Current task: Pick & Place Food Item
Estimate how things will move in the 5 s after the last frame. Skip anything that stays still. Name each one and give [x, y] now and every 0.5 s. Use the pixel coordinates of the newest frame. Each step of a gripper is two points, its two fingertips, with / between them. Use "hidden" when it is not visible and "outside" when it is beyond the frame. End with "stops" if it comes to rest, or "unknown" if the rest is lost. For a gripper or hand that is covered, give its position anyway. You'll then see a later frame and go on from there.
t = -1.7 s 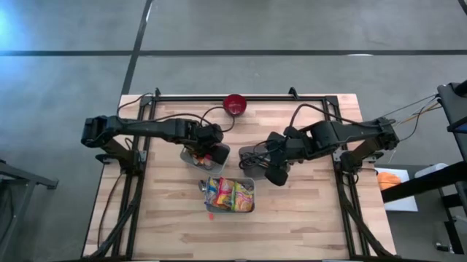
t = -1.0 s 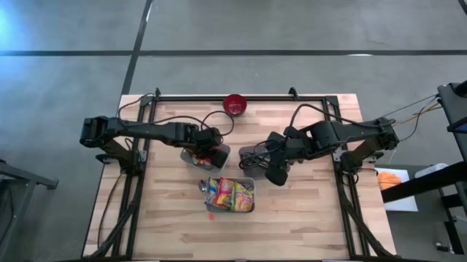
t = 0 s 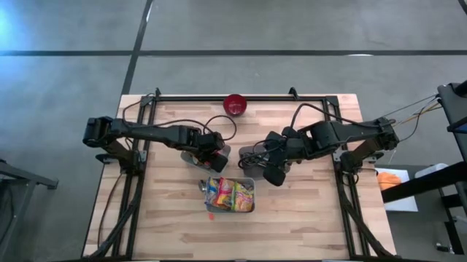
pink bottle: [215, 156] [215, 157] [216, 158] [216, 158] [217, 159] [217, 159] [217, 159] [217, 159] [217, 159] [221, 160] [224, 162]
robot's left gripper: [211, 159]/[218, 163] [208, 162]/[214, 167] [210, 161]/[216, 167] [210, 162]/[216, 168] [209, 160]/[217, 169] [203, 149]/[209, 161] [181, 121]/[191, 129] [183, 123]/[187, 129] [186, 130]/[185, 137] [193, 143]/[190, 150] [195, 133]/[194, 140]
robot's right gripper: [265, 164]/[269, 155] [265, 164]/[269, 155] [264, 164]/[269, 155] [263, 164]/[268, 155] [263, 164]/[268, 155] [264, 165]/[268, 155] [264, 165]/[268, 155] [275, 163]/[276, 152] [278, 162]/[279, 151] [278, 165]/[280, 154] [278, 167]/[280, 157]

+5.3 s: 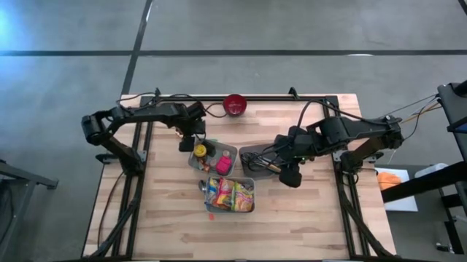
green-handled gold spoon: [196, 137] [196, 137] [196, 137] [196, 137] [196, 137] [196, 137] [192, 132] [188, 133] [201, 139] [227, 150] [226, 158]
robot's left gripper: [193, 133]/[192, 141] [195, 132]/[193, 144] [195, 132]/[194, 142] [192, 127]/[191, 137] [193, 132]/[191, 141] [192, 136]/[192, 138] [190, 133]/[190, 133] [183, 134]/[183, 134] [198, 145]/[198, 145] [223, 156]/[223, 156] [231, 158]/[231, 158]
robot's right gripper: [278, 168]/[281, 158] [279, 170]/[281, 160] [278, 172]/[280, 162] [278, 172]/[280, 162] [278, 173]/[280, 163] [278, 173]/[281, 164] [277, 173]/[279, 163] [263, 169]/[261, 158] [246, 159]/[243, 148] [242, 154]/[237, 144] [244, 153]/[240, 143]

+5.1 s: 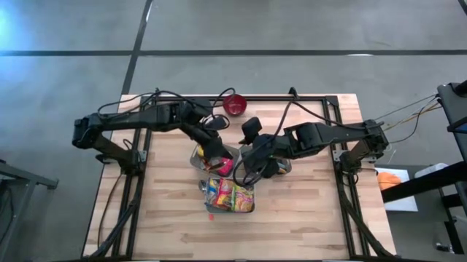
green-handled gold spoon: [225, 159] [225, 159] [236, 158] [250, 159] [261, 160] [265, 161] stops
robot's left gripper: [231, 158]/[231, 158] [231, 158]/[231, 158] [233, 153]/[233, 155] [230, 136]/[229, 141] [209, 132]/[207, 138] [208, 128]/[207, 135] [208, 129]/[206, 136] [207, 130]/[206, 137] [207, 132]/[207, 139] [206, 167]/[206, 176] [197, 184]/[199, 189]
robot's right gripper: [245, 153]/[240, 144] [243, 149]/[243, 148] [248, 148]/[248, 148] [258, 152]/[258, 152] [267, 163]/[267, 163] [270, 167]/[270, 167] [268, 167]/[268, 167] [268, 167]/[268, 167] [263, 171]/[265, 164] [261, 167]/[264, 155] [258, 160]/[261, 147]

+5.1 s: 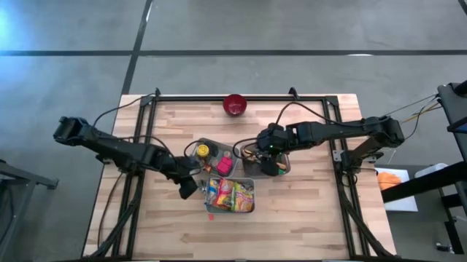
gray bin with snack packets: [230, 195] [230, 195] [238, 197] stops
robot's left gripper: [196, 184]/[197, 188] [202, 189]/[203, 189] [213, 193]/[213, 193] [210, 196]/[209, 198] [208, 194]/[202, 202] [206, 195]/[200, 201] [210, 189]/[206, 194] [211, 190]/[203, 198] [209, 195]/[201, 201] [204, 203]/[202, 205] [200, 208]/[200, 208]
robot's right gripper: [258, 160]/[261, 147] [260, 160]/[263, 148] [263, 161]/[265, 148] [265, 161]/[267, 148] [268, 161]/[270, 148] stops

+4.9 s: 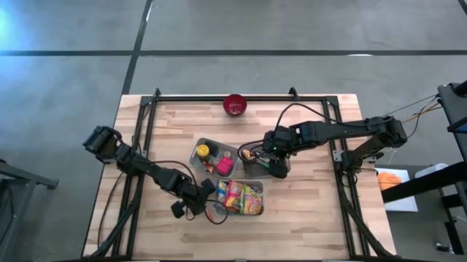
pink-handled silver spoon: [202, 202] [198, 207] [196, 209] [196, 209] [196, 209] [197, 207] [200, 204] [215, 189] [227, 176] [230, 172] [233, 168]
robot's left gripper: [200, 207]/[200, 207] [195, 210]/[195, 210] [194, 204]/[194, 204] [195, 203]/[189, 210] [192, 204]/[190, 205] [189, 211]/[189, 211] [194, 205]/[194, 205] [208, 192]/[208, 192] [222, 181]/[222, 181] [225, 178]/[225, 178] [227, 170]/[227, 171]
robot's right gripper: [269, 164]/[271, 151] [268, 164]/[270, 151] [267, 163]/[269, 151] [267, 164]/[269, 151] [267, 164]/[269, 151] [267, 165]/[269, 152] [262, 176]/[261, 163] [250, 174]/[247, 160] [242, 181]/[237, 168] [239, 174]/[238, 171] [242, 170]/[242, 170]

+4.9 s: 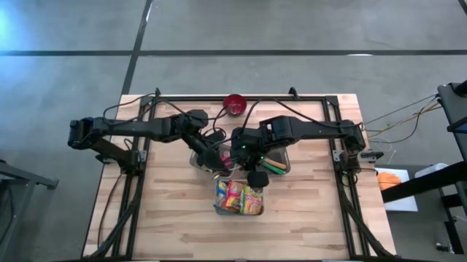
pink-handled silver spoon: [233, 169] [249, 166] [273, 181] [277, 199] [277, 199] [277, 199] hidden hidden hidden hidden [277, 199]
robot's left gripper: [227, 172]/[227, 173] [227, 153]/[226, 154] [220, 128]/[219, 129] [217, 131]/[217, 132] [215, 135]/[214, 137] [215, 135]/[214, 137] [212, 133]/[211, 136] [209, 129]/[208, 131] [209, 131]/[208, 133] stops
robot's right gripper: [241, 171]/[241, 171] [251, 167]/[251, 167] [261, 160]/[261, 160] [282, 171]/[282, 171] [283, 195]/[284, 192] [281, 204]/[271, 195] [280, 204]/[266, 198] [281, 196]/[267, 194] [280, 196]/[266, 196] [278, 201]/[264, 199] [289, 202]/[275, 203]

